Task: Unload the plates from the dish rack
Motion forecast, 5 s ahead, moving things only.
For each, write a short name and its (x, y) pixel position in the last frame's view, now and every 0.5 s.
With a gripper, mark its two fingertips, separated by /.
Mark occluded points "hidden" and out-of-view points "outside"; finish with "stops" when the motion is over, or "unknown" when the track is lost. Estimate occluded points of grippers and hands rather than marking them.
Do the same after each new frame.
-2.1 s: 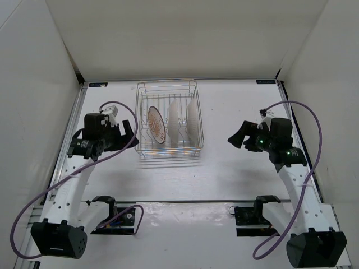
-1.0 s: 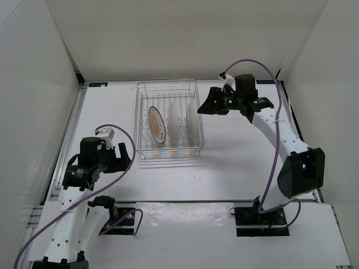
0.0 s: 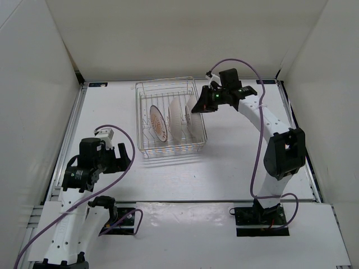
petal-patterned plate with brown rim: (194, 117) (194, 111) (206, 102) (232, 102) (253, 137) (255, 146) stops
robot's right gripper: (192, 111)/(192, 111) (194, 107)/(194, 107) (195, 90)/(195, 90) (229, 98)/(229, 98) (243, 137)/(243, 137) (239, 140)/(241, 140) (228, 136)/(240, 136) (197, 106)/(206, 106) (180, 115)/(187, 115) (178, 116)/(178, 116) (176, 112)/(176, 112)

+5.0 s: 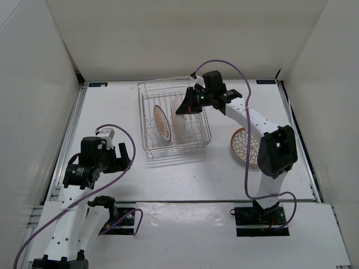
petal-patterned plate with brown rim: (178, 117) (178, 115) (177, 109) (183, 92) (233, 104) (258, 143) (256, 142) (257, 145) stops
robot's right gripper: (176, 112)/(176, 112) (176, 110)/(176, 110) (176, 103)/(176, 103) (177, 86)/(177, 86) (226, 102)/(226, 102) (244, 134)/(244, 134) (242, 136)/(242, 136) (238, 141)/(244, 140) (222, 124)/(234, 123) (170, 127)/(177, 121) (157, 130)/(165, 122)

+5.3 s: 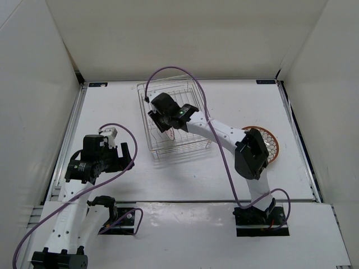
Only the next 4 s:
wire dish rack: (175, 117) (170, 113) stops
small plate with orange sunburst: (165, 123) (166, 118) (165, 108) (180, 105) (213, 133) (222, 163) (217, 167) stops
robot's right gripper: (160, 126)/(165, 122) (161, 121)/(161, 121) (159, 110)/(159, 110) (173, 107)/(173, 107) (209, 134)/(209, 134) (217, 165)/(217, 165) (198, 174)/(203, 172) (187, 141)/(199, 137) (200, 117)/(217, 114)

